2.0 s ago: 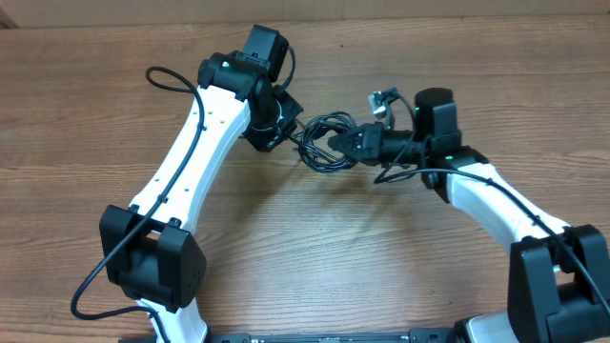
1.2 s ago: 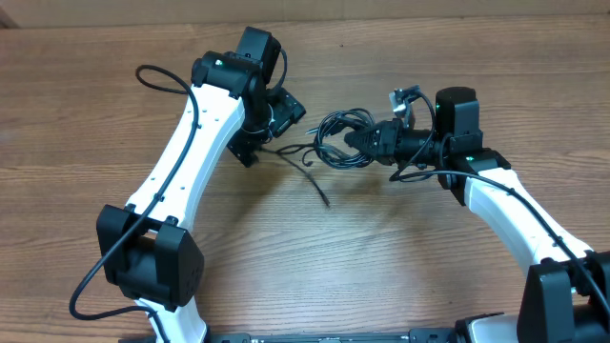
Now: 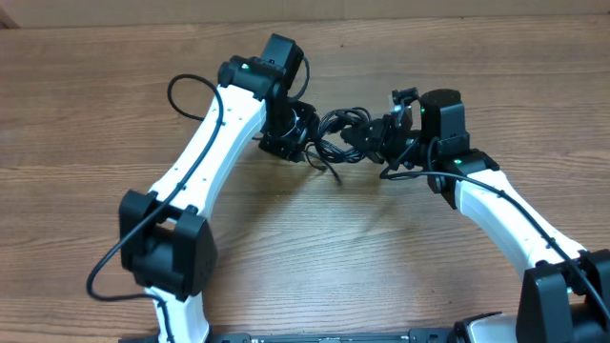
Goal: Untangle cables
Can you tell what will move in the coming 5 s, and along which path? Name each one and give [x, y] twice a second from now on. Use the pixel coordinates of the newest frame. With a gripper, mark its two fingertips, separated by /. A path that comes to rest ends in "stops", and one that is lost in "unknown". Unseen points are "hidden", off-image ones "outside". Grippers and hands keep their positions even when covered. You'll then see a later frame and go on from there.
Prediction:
black cable bundle: [337, 138] [340, 140] [341, 145] [344, 159] [341, 170] [340, 174] [339, 172] [342, 170] stops
robot's left gripper: [305, 159]/[314, 141] [317, 153]/[317, 153] [314, 151]/[314, 151] [303, 145]/[303, 145] [306, 123]/[307, 123] [304, 129]/[306, 128] [288, 140]/[310, 123] [316, 188]/[329, 175] [312, 207]/[328, 183] [316, 187]/[331, 158] [334, 174]/[343, 161]
robot's right gripper: [345, 135]/[345, 135] [345, 136]/[345, 136] [345, 144]/[345, 144] [353, 165]/[354, 165] [350, 178]/[350, 178] stops

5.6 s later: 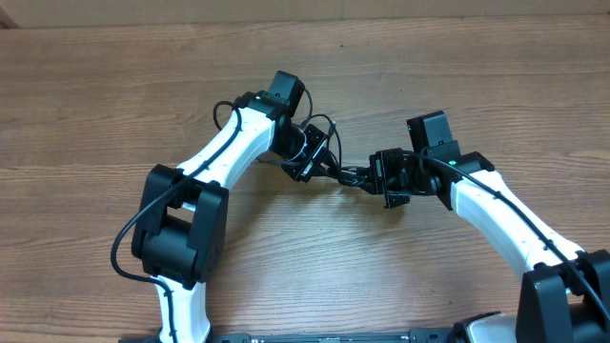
black cable bundle: [343, 168] [330, 169] [317, 170] [313, 174] [310, 175] [308, 175] [307, 176] [308, 177] [308, 176] [305, 175] [301, 173]
robot's left gripper: [337, 173]/[338, 172] [314, 166]/[315, 165] [301, 167]/[302, 166] [300, 173]/[300, 172] stops
robot's right gripper: [353, 182]/[353, 182] [351, 169]/[371, 187] [358, 158]/[386, 163] [328, 140]/[357, 156] [331, 173]/[353, 200] [322, 172]/[339, 195] [323, 175]/[341, 196] [330, 184]/[347, 201] [328, 184]/[345, 199] [327, 184]/[343, 200] [329, 178]/[343, 194]

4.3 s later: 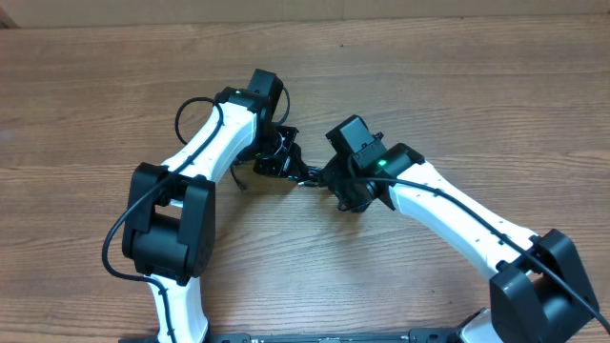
black cable bundle: [307, 175] [303, 174] [303, 168] [305, 159] [307, 150] [308, 160] [307, 168] [311, 168] [315, 143] [315, 153] [321, 171]
robot's left gripper: [298, 171]/[298, 170] [298, 171]/[298, 170] [306, 174]/[306, 174] [310, 165]/[310, 165] [303, 122]/[303, 122] [299, 129]/[300, 129] [295, 153]/[295, 153] [302, 141]/[302, 141] [291, 88]/[291, 88] [284, 124]/[285, 123] [300, 136]/[300, 136]
robot's right gripper: [326, 179]/[342, 195] [328, 185]/[343, 202] [342, 175]/[355, 191] [361, 190]/[361, 190] [339, 196]/[339, 196] [316, 181]/[338, 173] [333, 167]/[359, 194] [334, 191]/[349, 202] [362, 225]/[368, 225] [339, 178]/[351, 183] [295, 148]/[315, 164]

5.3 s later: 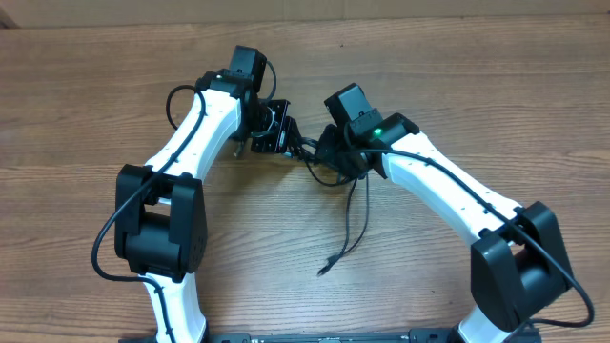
black cable bundle: [328, 173] [331, 170] [329, 160] [323, 156] [307, 176] [301, 186] [300, 184] [299, 180] [298, 177] stops
robot's left gripper: [300, 142]/[300, 142] [311, 143]/[311, 143] [318, 82]/[318, 82] [313, 76]/[313, 76] [318, 113]/[318, 113] [293, 128]/[293, 128] [317, 124]/[317, 124] [308, 151]/[315, 145] [267, 158]/[281, 147] [271, 150]/[276, 147] [282, 145]/[282, 145]
robot's right gripper: [321, 155]/[332, 161] [334, 179]/[341, 182] [336, 216]/[345, 215] [340, 219]/[353, 216] [340, 180]/[355, 180] [367, 151]/[386, 156] [364, 146]/[385, 152] [362, 142]/[385, 148] [353, 130]/[388, 139] [347, 117]/[386, 127] [335, 138]/[371, 140]

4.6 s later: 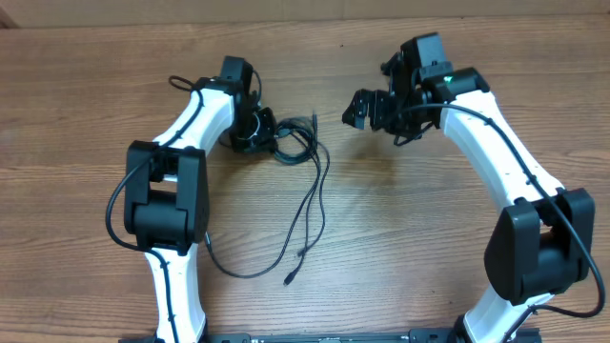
black cable bundle: [298, 175] [300, 173] [300, 158] [300, 143] [301, 140] [301, 141] [303, 136] [306, 127] [309, 126] [315, 126] [322, 134]
robot's left gripper: [275, 146]/[277, 145] [283, 144]/[283, 144] [283, 114]/[283, 114] [287, 101]/[288, 101] [269, 97]/[269, 97] [296, 92]/[296, 92] [289, 83]/[289, 83] [301, 86]/[302, 86] [308, 90]/[308, 90] [310, 92]/[310, 92] [299, 82]/[299, 82]
robot's right gripper: [346, 121]/[384, 129] [333, 133]/[369, 134] [314, 148]/[347, 144] [309, 142]/[329, 136] [324, 164]/[324, 164] [321, 143]/[322, 142] [337, 121]/[365, 118] [321, 117]/[342, 104] [315, 100]/[343, 77] [324, 91]/[326, 89] [342, 112]/[342, 112]

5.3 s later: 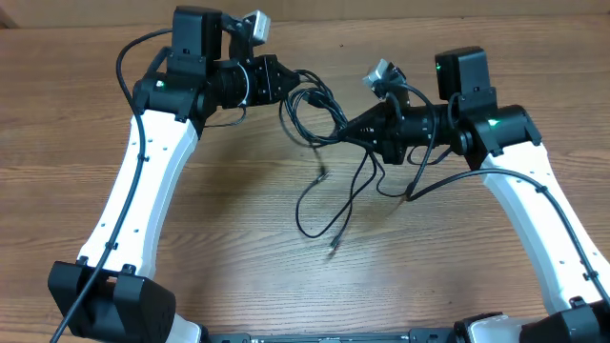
black cable bundle: [326, 141] [326, 131] [341, 130] [351, 130] [343, 135] [325, 137] [295, 143] [292, 124] [307, 119] [360, 135] [429, 143]
robot's left gripper: [293, 78]/[293, 78] [261, 96]/[299, 78] [277, 88]/[308, 71] [313, 104]/[341, 93] [308, 100]/[314, 97] [307, 99]/[307, 99] [276, 73]/[276, 73] [294, 34]/[294, 34] [326, 37]/[327, 37] [259, 13]/[259, 13] outside
robot's right gripper: [342, 134]/[342, 134] [338, 125]/[338, 125] [364, 113]/[364, 113] [363, 112]/[363, 112] [350, 121]/[351, 121] [343, 98]/[343, 98] [382, 119]/[391, 119] [343, 110]/[369, 108] [316, 71]/[343, 73] [376, 100]/[410, 121] [471, 107]/[505, 137]

